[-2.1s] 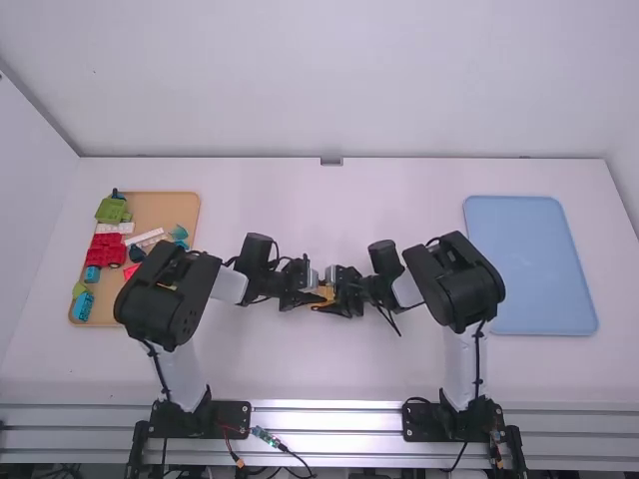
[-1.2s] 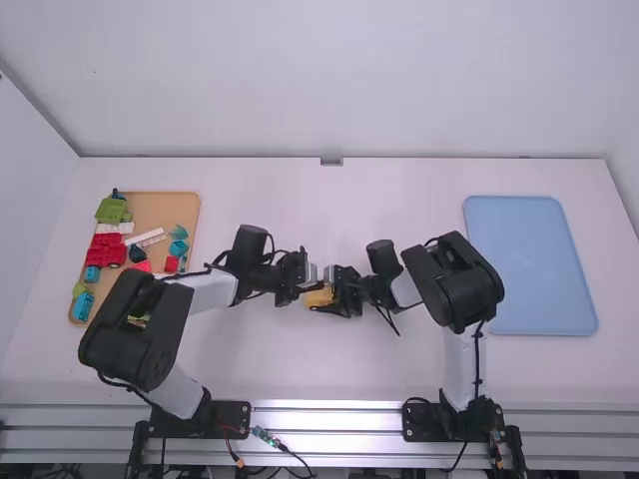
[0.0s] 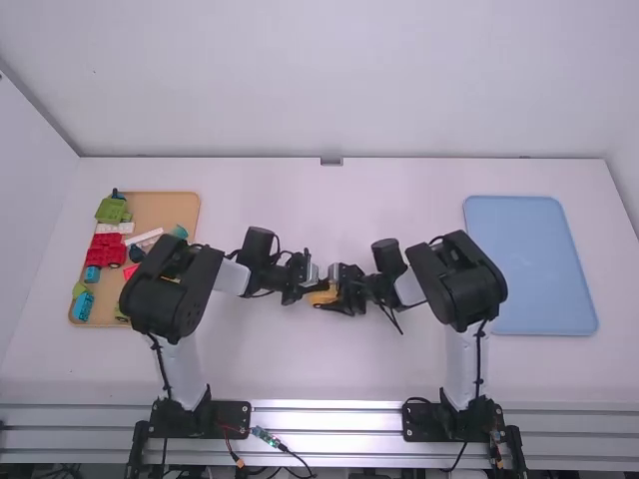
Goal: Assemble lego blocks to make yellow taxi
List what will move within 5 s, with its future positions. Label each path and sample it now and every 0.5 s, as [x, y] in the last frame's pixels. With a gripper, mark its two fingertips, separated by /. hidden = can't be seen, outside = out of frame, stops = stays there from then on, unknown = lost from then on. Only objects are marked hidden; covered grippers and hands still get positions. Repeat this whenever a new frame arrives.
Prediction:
yellow lego car: [326, 294] [327, 288] [326, 278] stops
robot's left gripper: [328, 291]/[328, 291] [306, 278]/[306, 278] [270, 252]/[270, 252] [272, 254]/[272, 254] [270, 249]/[274, 260] [264, 235]/[279, 274] [260, 234]/[276, 272] [229, 219]/[260, 245] [167, 233]/[209, 236] [114, 256]/[157, 249] [149, 251]/[181, 254]
robot's right gripper: [321, 304]/[322, 283] [321, 301]/[323, 279] [319, 290]/[320, 269] [317, 290]/[318, 268] [316, 297]/[319, 263] [330, 300]/[333, 267] [356, 297]/[366, 266] [372, 260]/[397, 231] [366, 260]/[386, 228] [369, 251]/[391, 219] [368, 245]/[390, 213]

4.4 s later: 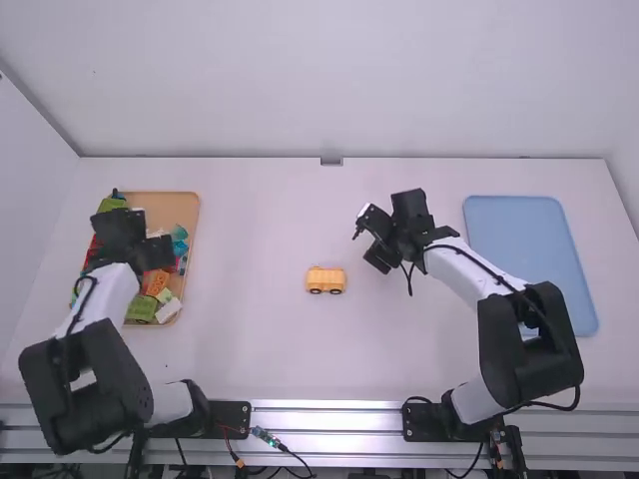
robot's left gripper: [124, 254]/[168, 247] [145, 253]/[178, 255] [146, 257]/[173, 257] [155, 261]/[169, 262] [158, 269]/[175, 270] [148, 276]/[168, 275] [143, 284]/[165, 282] [144, 282]/[163, 281] [151, 291]/[166, 290] [147, 282]/[162, 279] [144, 284]/[165, 278]
robot's right gripper: [370, 254]/[391, 221] [368, 245]/[390, 213] [368, 244]/[389, 211] [368, 243]/[389, 210] [368, 243]/[389, 210] [374, 241]/[396, 208] stops

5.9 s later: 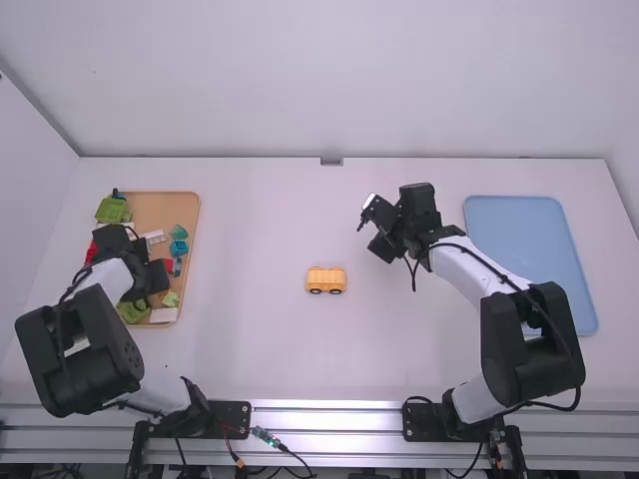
orange lego brick: [162, 285] hidden hidden hidden hidden hidden hidden hidden hidden [284, 225] [315, 223]
robot's left gripper: [147, 286]/[165, 280] [151, 288]/[171, 282] [154, 292]/[174, 286] [155, 291]/[175, 285] [158, 288]/[176, 283] [161, 288]/[173, 285] [161, 287]/[172, 284] [159, 279]/[169, 275] [202, 235]/[211, 237] [288, 221]/[293, 231] [314, 219]/[317, 230]
robot's right gripper: [373, 241]/[396, 208] [372, 241]/[394, 208] [372, 241]/[394, 208] [372, 241]/[394, 208] [372, 242]/[394, 209] [372, 242]/[394, 209] [372, 242]/[394, 209] [370, 241]/[392, 208] [333, 225]/[354, 193] [323, 244]/[322, 208] [325, 242]/[321, 213]

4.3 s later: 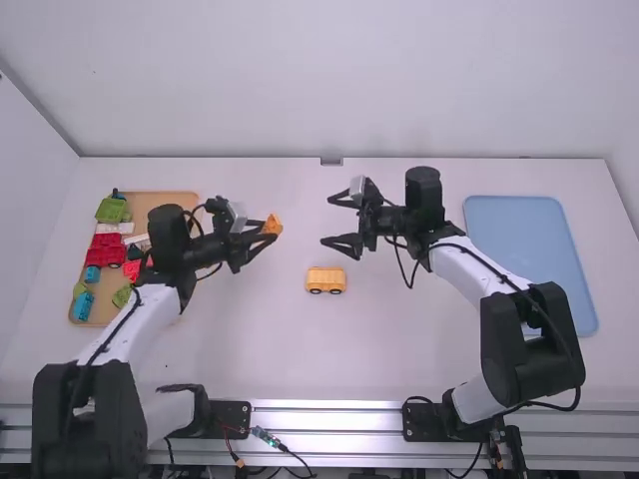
orange lego brick: [272, 227] [302, 224] [319, 224] [320, 226] [318, 227] [318, 228] [317, 230] [312, 234] [309, 237] [303, 247] [291, 273]
robot's left gripper: [265, 225]/[271, 234] [309, 219]/[311, 230] [320, 221]/[322, 232] [319, 221]/[322, 232] [316, 223]/[319, 235] [317, 223]/[320, 237] [305, 214]/[318, 248] [247, 207]/[261, 233] [212, 197]/[230, 215] [199, 195]/[227, 217] [159, 193]/[188, 220]
robot's right gripper: [322, 238]/[330, 200] [324, 243]/[320, 212] [321, 241]/[317, 215] [322, 239]/[319, 216] [320, 239]/[317, 219] [320, 233]/[318, 221] [318, 228]/[318, 217] [316, 231]/[320, 222] [305, 241]/[309, 230] [304, 252]/[307, 242] [285, 273]/[286, 262]

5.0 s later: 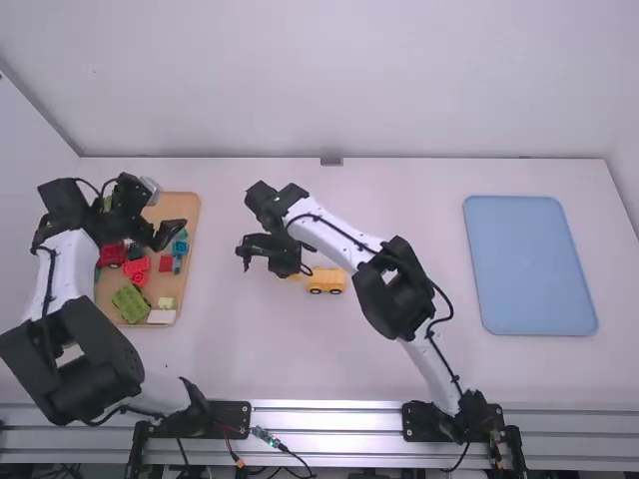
robot's left gripper: [159, 193]/[188, 220] [146, 193]/[176, 220] [148, 193]/[178, 220] [149, 194]/[178, 221] [149, 195]/[179, 222] [149, 195]/[179, 222] [150, 194]/[179, 221] [153, 189]/[181, 218] [218, 187]/[235, 224] [263, 224]/[268, 265] [278, 244]/[284, 282]
robot's right gripper: [285, 273]/[286, 262] [277, 282]/[277, 272] [275, 278]/[275, 268] [274, 280]/[275, 269] [277, 280]/[277, 270] [276, 283]/[277, 267] [277, 292]/[278, 257] [294, 240]/[300, 204] [312, 230]/[321, 195] [343, 243]/[355, 206] [342, 277]/[350, 239]

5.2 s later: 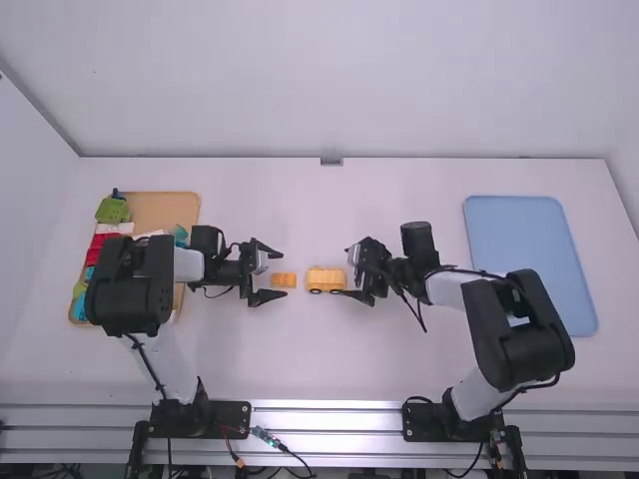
orange lego brick: [284, 279] [284, 279] [284, 279] [284, 279] [284, 279] [284, 280] [284, 281] [284, 280] [286, 272] [296, 264] [310, 267]
robot's left gripper: [283, 257]/[287, 293] [289, 255]/[287, 292] [292, 266]/[288, 298] [292, 267]/[290, 289] [293, 272]/[291, 289] [289, 267]/[286, 285] [289, 275]/[287, 289] [290, 277]/[288, 287] [290, 266]/[288, 276] [302, 259]/[301, 269] [317, 259]/[316, 270]
robot's right gripper: [340, 289]/[346, 250] [332, 294]/[339, 255] [332, 294]/[339, 258] [329, 296]/[335, 260] [329, 297]/[335, 260] [329, 297]/[335, 260] [329, 297]/[335, 260] [329, 297]/[335, 260] [325, 298]/[332, 263] [323, 297]/[325, 264] [322, 295]/[324, 267]

